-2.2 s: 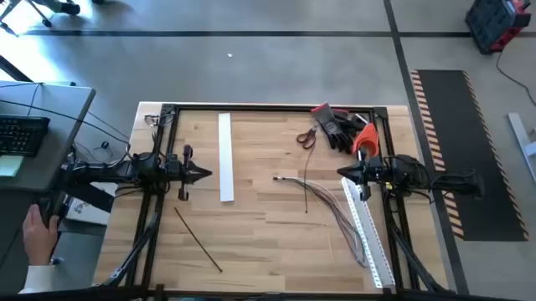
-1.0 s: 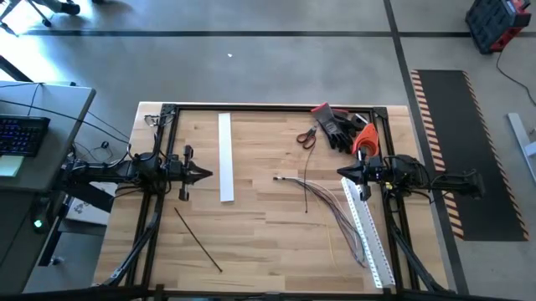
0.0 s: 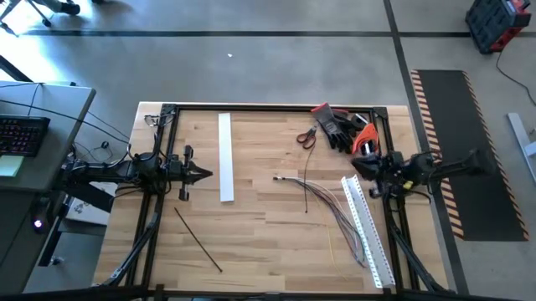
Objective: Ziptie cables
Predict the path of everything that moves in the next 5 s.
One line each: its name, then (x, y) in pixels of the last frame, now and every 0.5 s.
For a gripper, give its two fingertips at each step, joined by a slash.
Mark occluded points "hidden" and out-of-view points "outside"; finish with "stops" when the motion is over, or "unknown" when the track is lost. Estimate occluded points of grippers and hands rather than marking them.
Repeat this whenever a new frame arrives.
white slotted cable duct: (367, 231) (367, 231) (367, 231) (366, 232) (366, 232) (340, 196) (315, 161) (289, 125) (285, 125) (280, 125) (278, 126)
red-handled scissors: (307, 137) (307, 137) (307, 137) (307, 137) (307, 137) (307, 137) (307, 137) (307, 137) (322, 136) stops
robot's right gripper: (348, 160)/(348, 160) (326, 163)/(326, 163) (339, 180)/(341, 179) (343, 191)/(353, 186) (341, 196)/(342, 196) (317, 176)/(317, 176) (279, 137)/(279, 137) (242, 128)/(242, 128) (249, 137)/(249, 137) (246, 139)/(245, 134) (244, 135)/(243, 129)

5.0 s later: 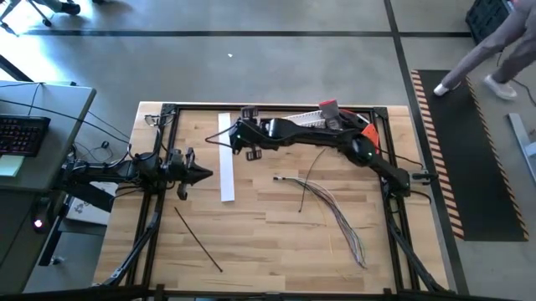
black zip tie: (307, 178) (307, 178) (307, 178) (307, 178) (308, 179) (309, 186) (310, 193) (304, 205) (303, 217) (304, 222) (303, 225)
robot's left gripper: (213, 174)/(213, 174) (212, 181)/(212, 181) (212, 181)/(212, 181) (212, 181)/(212, 181) (212, 179)/(212, 179) (214, 180)/(214, 180) (215, 179)/(215, 179) (218, 192)/(218, 192) (254, 217)/(251, 222) (279, 228)/(274, 237) (279, 230)/(274, 236)
robot's right gripper: (244, 135)/(243, 129) (283, 168)/(283, 167) (293, 220)/(293, 219) (291, 222)/(292, 221) (302, 218)/(302, 207) (302, 216)/(298, 208) (299, 210)/(298, 209) (270, 204)/(270, 204) (270, 239)/(270, 239) (274, 241)/(274, 241) (274, 245)/(274, 245)

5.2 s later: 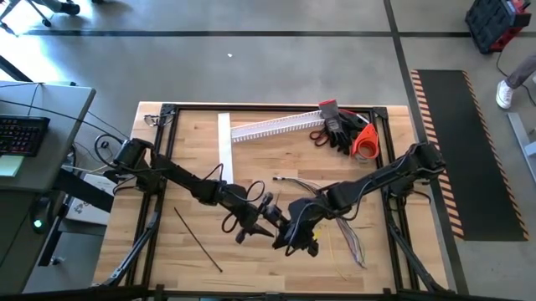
black zip tie: (303, 226) (303, 226) (303, 226) (303, 226) (299, 225) (299, 226) (300, 228) (303, 232) (299, 243) (292, 249) (288, 252)
robot's left gripper: (279, 230)/(275, 236) (279, 233)/(275, 238) (277, 234)/(277, 234) (279, 229)/(279, 229) (280, 228)/(280, 228) (281, 228)/(281, 228) (281, 227)/(281, 227) (279, 231)/(276, 238) (287, 199)/(286, 207) (281, 184)/(281, 190) (288, 180)/(288, 187)
robot's right gripper: (274, 247)/(274, 247) (272, 246)/(272, 246) (269, 238)/(269, 238) (284, 238)/(279, 227) (273, 231)/(273, 222) (266, 225)/(266, 219) (266, 221)/(266, 221) (281, 241)/(281, 241) (294, 254)/(294, 254) (276, 273)/(276, 273) (277, 276)/(277, 276)

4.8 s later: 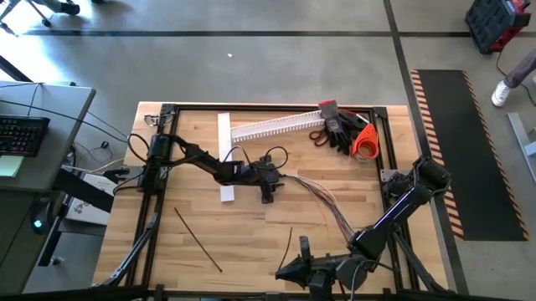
multicolored wire bundle: (332, 211) (332, 211) (331, 210) (324, 214) (313, 218) (307, 219) stops
black zip tie: (286, 251) (289, 252) (288, 255) (286, 230) (290, 207) (286, 200) (286, 199) (286, 200) (286, 199) stops
robot's left gripper: (284, 177)/(284, 184) (289, 172)/(289, 180) (281, 180)/(281, 183) (267, 190)/(267, 190) (252, 204)/(252, 204) (241, 204)/(242, 209) (260, 214)/(258, 222) (279, 218)/(276, 226) (289, 222)/(288, 229) (288, 224)/(288, 224) (287, 224)/(287, 224)
robot's right gripper: (276, 275)/(276, 275) (277, 278)/(277, 278) (276, 282)/(276, 281) (286, 251)/(286, 251) (286, 232)/(286, 232) (284, 228)/(284, 228) (284, 226)/(284, 226) (283, 226)/(283, 226) (283, 224)/(283, 224) (284, 225)/(284, 225) (288, 229)/(287, 220)

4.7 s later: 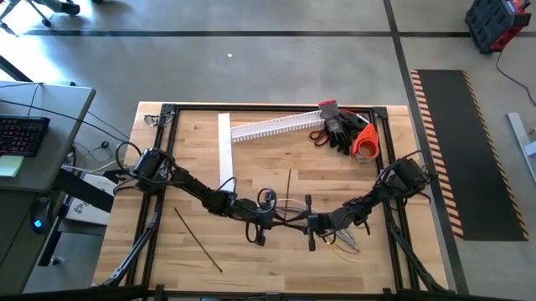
black zip tie: (287, 196) (288, 196) (289, 195) (289, 194) (289, 194) (289, 193) (290, 197) (291, 207) (291, 213) stops
robot's right gripper: (284, 224)/(284, 222) (290, 226)/(290, 217) (285, 221)/(285, 221) (292, 210)/(292, 208) (293, 185)/(298, 178) (289, 182)/(293, 175) (290, 184)/(290, 184) (289, 194)/(289, 194) (290, 206)/(290, 206) stops

